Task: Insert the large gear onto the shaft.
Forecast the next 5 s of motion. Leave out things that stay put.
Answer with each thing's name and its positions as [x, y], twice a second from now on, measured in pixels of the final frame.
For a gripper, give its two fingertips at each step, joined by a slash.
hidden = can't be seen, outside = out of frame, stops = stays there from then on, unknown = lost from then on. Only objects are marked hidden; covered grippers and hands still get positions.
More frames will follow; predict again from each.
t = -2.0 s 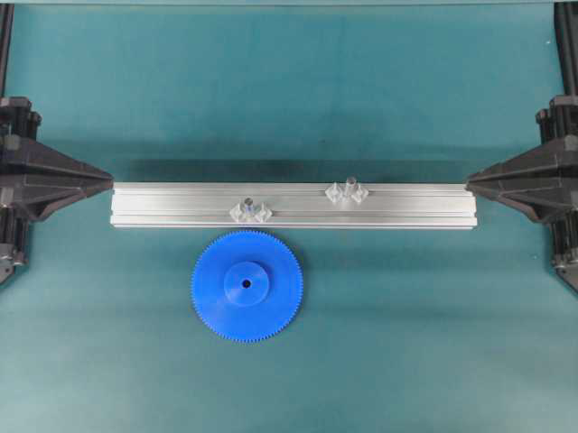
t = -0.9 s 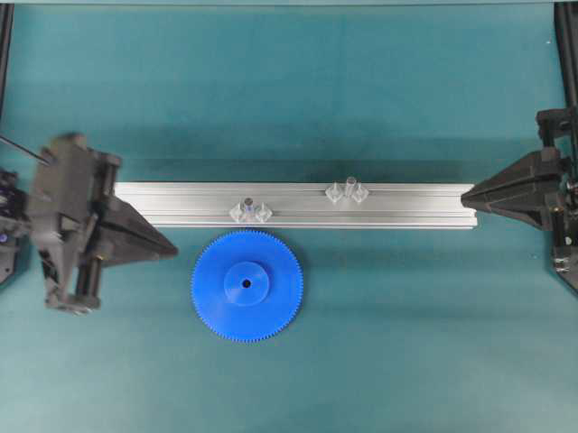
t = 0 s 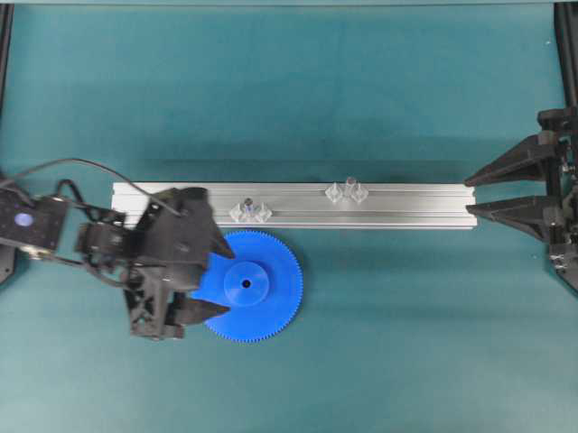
left gripper: [234, 255]/[230, 309] [250, 253]/[244, 318] [255, 252]/[247, 319] [252, 251]/[245, 317] [250, 250]/[243, 314] [250, 251]/[243, 312] [250, 254]/[243, 313] [250, 257]/[242, 311] [251, 261]/[241, 308] stops
right gripper: [463, 182]/[465, 208] [464, 183]/[466, 210] [471, 186]/[473, 215] [472, 187]/[474, 216] [472, 188]/[474, 216] [474, 188]/[476, 217] [474, 189]/[476, 218] stops

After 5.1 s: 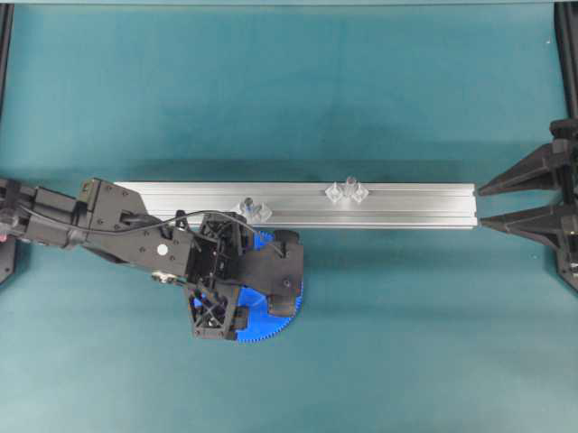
large blue gear: [247, 286] [240, 294] [261, 293] [296, 233] [325, 194] [347, 187] [355, 182] [354, 178] stops
left gripper: [252, 263]/[240, 306] [246, 272]/[234, 315] [268, 269]/[254, 315] [302, 208]/[290, 255] [332, 168]/[320, 214] [356, 161]/[343, 207] [362, 157]/[349, 202] [360, 152]/[347, 198] stops
right gripper: [478, 191]/[480, 221] [478, 191]/[480, 221] [479, 191]/[481, 222] [482, 190]/[485, 221] [490, 188]/[492, 219] [492, 188]/[495, 218] stops

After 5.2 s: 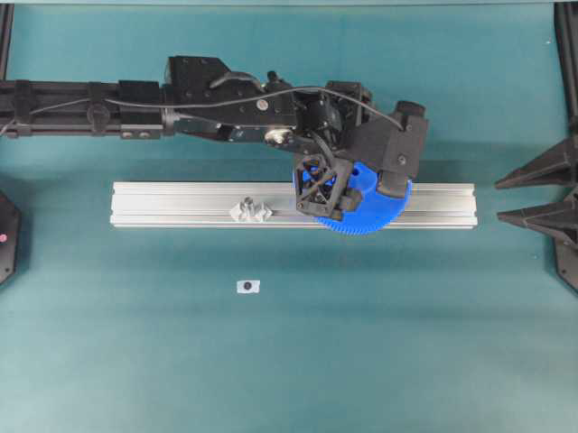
large blue gear: [353, 176] [354, 177] [355, 180] [353, 179] [353, 179] [351, 182] [349, 188] stops
left gripper: [362, 150]/[348, 194] [361, 152]/[347, 196] [361, 156]/[346, 200] [360, 153]/[345, 198] [361, 153]/[346, 198] [363, 150]/[345, 203] [362, 151]/[343, 209] [345, 148]/[326, 209] [317, 139]/[301, 206] [288, 128]/[279, 194] [240, 149]/[234, 205]
right gripper: [494, 185]/[497, 216] [494, 185]/[497, 216] [494, 185]/[497, 216] [494, 185]/[497, 216] [494, 185]/[497, 216] [494, 185]/[497, 215] [494, 184]/[497, 215] [498, 184]/[501, 215] [502, 185]/[505, 216] [504, 187]/[506, 216] [506, 182]/[508, 213]

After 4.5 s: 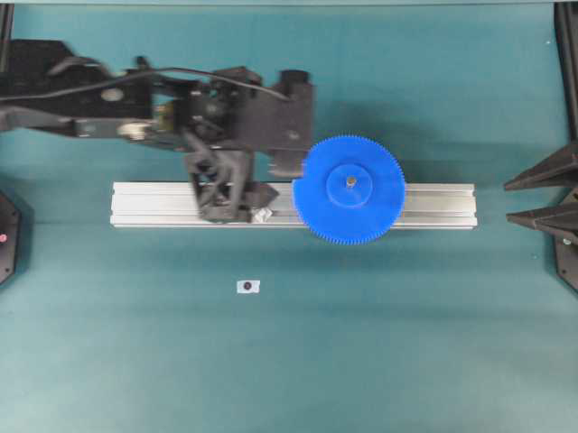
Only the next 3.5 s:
left gripper: [287, 127]/[278, 194] [238, 150]/[233, 206] [214, 143]/[212, 199] [201, 143]/[200, 200] [200, 148]/[199, 205] [200, 152]/[198, 210] [200, 152]/[198, 210] [204, 154]/[201, 212]

